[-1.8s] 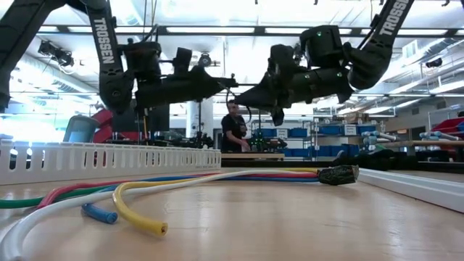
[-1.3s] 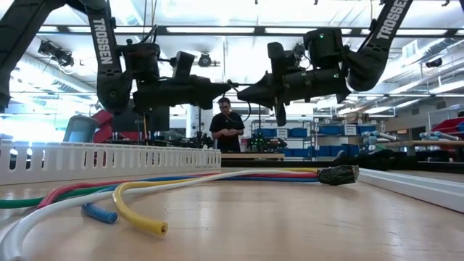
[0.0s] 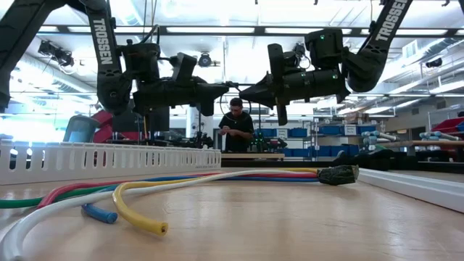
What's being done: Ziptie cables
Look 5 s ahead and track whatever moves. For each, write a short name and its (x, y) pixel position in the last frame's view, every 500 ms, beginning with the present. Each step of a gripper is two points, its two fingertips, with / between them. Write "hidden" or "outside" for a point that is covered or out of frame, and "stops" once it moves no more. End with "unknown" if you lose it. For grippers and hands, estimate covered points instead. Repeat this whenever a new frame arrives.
robot's left gripper: (229, 88)/(229, 88) (229, 88)/(229, 88) (230, 88)/(230, 88) (230, 87)/(230, 87) (230, 87)/(230, 87) (230, 87)/(230, 87) (230, 87)/(230, 87) (230, 87)/(230, 87) (228, 88)/(228, 88) (230, 88)/(230, 88) (238, 88)/(238, 88)

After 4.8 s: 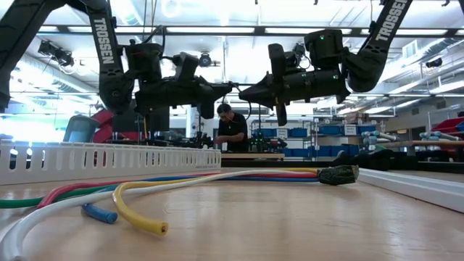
robot's right gripper: (239, 94)/(239, 94) (240, 99)/(240, 99) (240, 95)/(240, 95) (240, 94)/(240, 94) (240, 91)/(240, 91) (239, 93)/(239, 93) (239, 93)/(239, 93) (240, 96)/(240, 96) (240, 95)/(240, 95) (241, 99)/(241, 99) (243, 103)/(243, 103)

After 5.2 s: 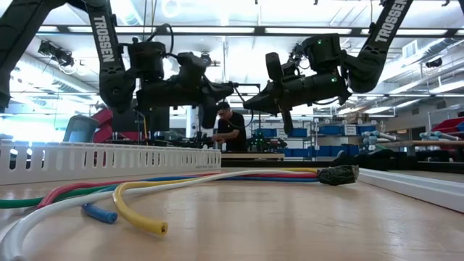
black zip tie: (238, 107) (238, 105) (236, 102) (237, 102) (237, 102) (237, 102) (238, 103) (238, 105) (238, 107) (239, 101) (240, 94)
robot's left gripper: (234, 91)/(234, 91) (233, 92)/(233, 92) (232, 90)/(233, 90) (235, 88)/(235, 88) (233, 89)/(233, 89) (234, 90)/(234, 90) (235, 91)/(235, 91) (237, 90)/(237, 90) (231, 90)/(231, 90) (234, 89)/(234, 89) (234, 79)/(234, 80)
robot's right gripper: (243, 104)/(243, 104) (242, 100)/(242, 100) (240, 96)/(240, 96) (239, 94)/(239, 94) (240, 95)/(240, 95) (240, 95)/(240, 95) (240, 96)/(240, 96) (241, 96)/(241, 96) (241, 105)/(241, 105) (241, 105)/(241, 105) (245, 89)/(245, 89)

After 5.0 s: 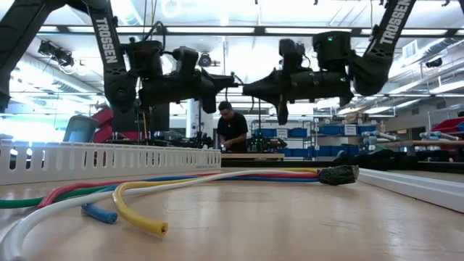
black zip tie: (240, 94) (243, 86) (244, 84) (244, 84) (244, 86) (245, 91) (246, 96) (243, 96) (241, 96) (238, 102) (233, 107)
robot's left gripper: (234, 79)/(234, 80) (241, 67)/(241, 67) (241, 67)/(241, 67) (242, 66)/(242, 67) (242, 66)/(242, 66) (244, 76)/(244, 76) (246, 82)/(246, 82) (247, 84)/(248, 84) (248, 84)/(248, 84) (242, 96)/(242, 96) (242, 88)/(242, 88)
robot's right gripper: (245, 89)/(245, 89) (246, 83)/(246, 83) (247, 76)/(247, 76) (247, 78)/(247, 78) (247, 81)/(247, 81) (248, 84)/(248, 84) (248, 85)/(248, 85) (245, 82)/(245, 82) (244, 81)/(244, 83) (250, 77)/(248, 86) (278, 94)/(276, 101)

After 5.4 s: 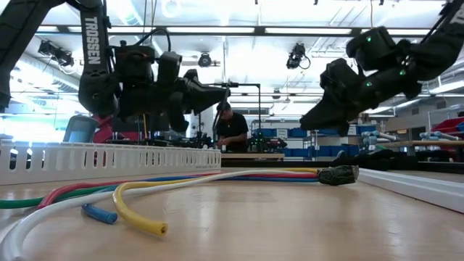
black zip tie: (221, 110) (222, 113) (215, 115) (211, 115) (210, 113) (210, 113) (210, 112) (212, 110) (212, 110) (211, 107) (209, 107)
bundle of coloured cables: (168, 186) (168, 186) (168, 186) (168, 186) (168, 186) (165, 186) (159, 187) (276, 121) (268, 143) (233, 157) (235, 170)
robot's left gripper: (230, 94)/(230, 94) (233, 102)/(233, 102) (232, 109)/(232, 109) (227, 103)/(227, 103) (227, 101)/(227, 101) (227, 101)/(227, 101) (227, 101)/(227, 101) (228, 100)/(228, 100) (229, 100)/(229, 100) (229, 98)/(229, 98) (228, 95)/(228, 95)
robot's right gripper: (300, 122)/(301, 126) (304, 125)/(305, 127) (327, 121)/(327, 123) (336, 146)/(335, 147) (342, 160)/(340, 166) (328, 190)/(326, 196) (311, 186)/(310, 186) (324, 67)/(326, 67) (321, 137)/(322, 138) (244, 152)/(246, 154) (229, 133)/(234, 149)

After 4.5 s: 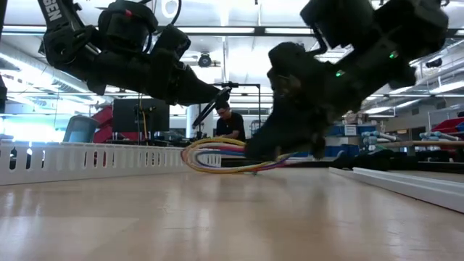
black zip tie: (211, 107) (209, 107) (213, 103) (217, 99) (217, 97) (216, 96) (217, 96) (226, 93) (248, 99) (279, 88) (308, 78)
bundle of coloured cables: (233, 157) (235, 170) stops
robot's left gripper: (229, 98)/(229, 98) (228, 95)/(228, 95) (224, 91)/(224, 91) (231, 79)/(231, 79) (231, 81)/(231, 81) (231, 81)/(231, 81) (232, 83)/(232, 83) (236, 75)/(236, 77) (232, 67)/(233, 72) (216, 118)/(212, 121) (214, 127)/(207, 130)
robot's right gripper: (244, 152)/(246, 154) (229, 133)/(234, 149) (236, 70)/(238, 82) (231, 62)/(231, 73) (235, 73)/(235, 82) (231, 61)/(230, 70) (230, 60)/(229, 64) (232, 68)/(232, 68) (241, 92)/(241, 92) (272, 54)/(272, 54) (295, 40)/(295, 40)

